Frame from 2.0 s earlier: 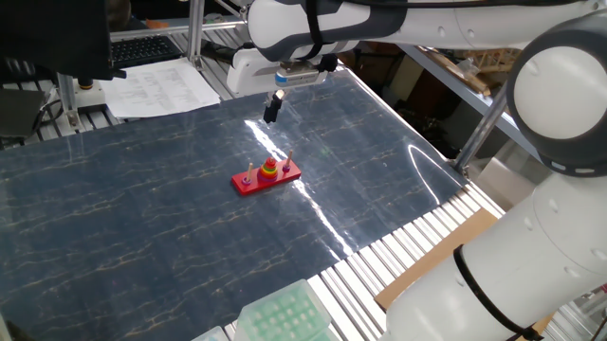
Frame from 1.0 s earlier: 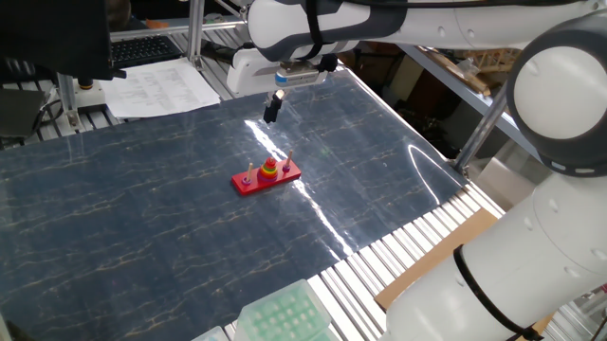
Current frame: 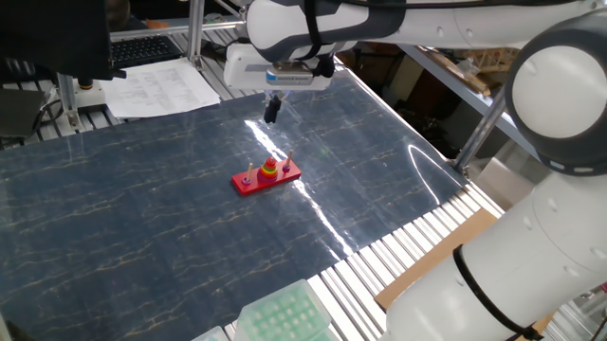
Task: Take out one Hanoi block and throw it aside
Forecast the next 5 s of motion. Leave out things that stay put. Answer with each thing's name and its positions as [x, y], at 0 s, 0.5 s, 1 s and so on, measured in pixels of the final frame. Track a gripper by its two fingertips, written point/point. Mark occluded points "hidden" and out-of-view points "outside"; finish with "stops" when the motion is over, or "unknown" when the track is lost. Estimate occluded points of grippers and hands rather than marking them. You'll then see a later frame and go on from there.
robot gripper: [267, 122]/[272, 122] [263, 117]/[268, 118] [256, 111]/[262, 112] [253, 107]/[259, 108] [253, 107]/[259, 108] [253, 108]/[259, 108] [252, 115]/[258, 115] [252, 117]/[257, 117] stops

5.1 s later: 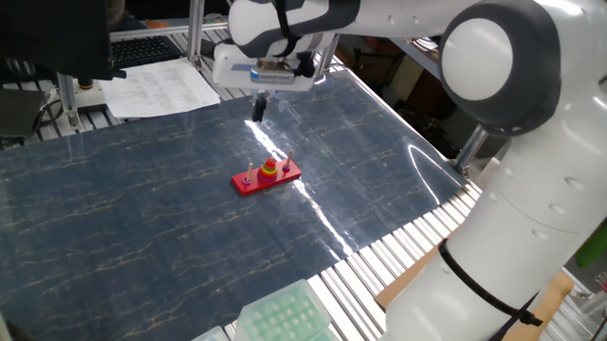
robot gripper: [253, 120]/[259, 121] [252, 127]/[258, 127] [252, 135]/[257, 135] [253, 140]/[257, 140] [253, 140]/[258, 140] [254, 141]/[259, 141] [257, 145]/[262, 145] [264, 152]/[269, 152] [272, 156]/[276, 156] stops

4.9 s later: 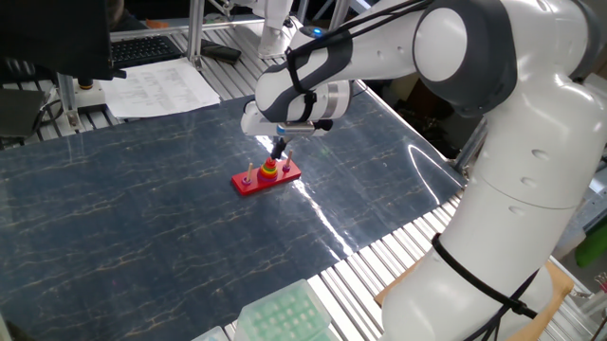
robot gripper: [272, 158]/[277, 158] [271, 157]/[276, 157] [270, 156]/[275, 156] [270, 156]/[275, 156] [269, 156]/[277, 156] [261, 157]/[285, 156] [254, 157]/[290, 157] stops

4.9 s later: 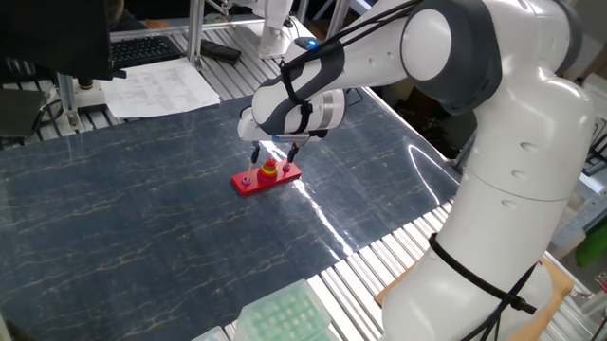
robot gripper: [253, 162]/[289, 162] [253, 162]/[289, 162] [260, 161]/[283, 161] [267, 161]/[276, 161] [268, 161]/[275, 161] [268, 161]/[275, 161] [267, 161]/[277, 161] [260, 162]/[285, 161] [256, 163]/[287, 162] stops

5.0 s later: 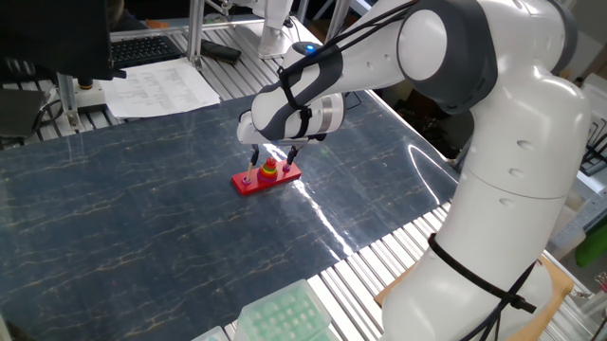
small red Hanoi ring: [270, 162] [270, 162] [270, 162] [270, 162] [272, 162] [272, 160] [272, 158] [273, 154] [274, 153] [269, 151] [263, 152]
robot gripper: [253, 165]/[288, 164] [253, 165]/[288, 164] [254, 165]/[288, 164] [261, 165]/[281, 164] [265, 164]/[278, 164] [266, 162]/[278, 162] [267, 160]/[278, 160] [267, 156]/[279, 156] [267, 155]/[280, 155] [262, 153]/[274, 153] [256, 154]/[268, 154]

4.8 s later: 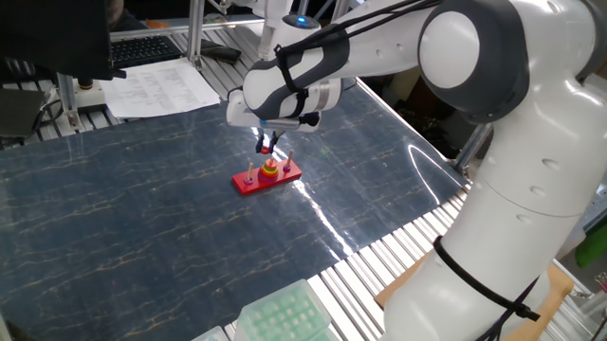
small red Hanoi ring: [265, 151] [260, 154] [255, 158] [252, 161] stops
robot gripper: [258, 152]/[270, 152] [253, 156]/[266, 156] [248, 160]/[261, 160] [245, 163]/[257, 163] stops

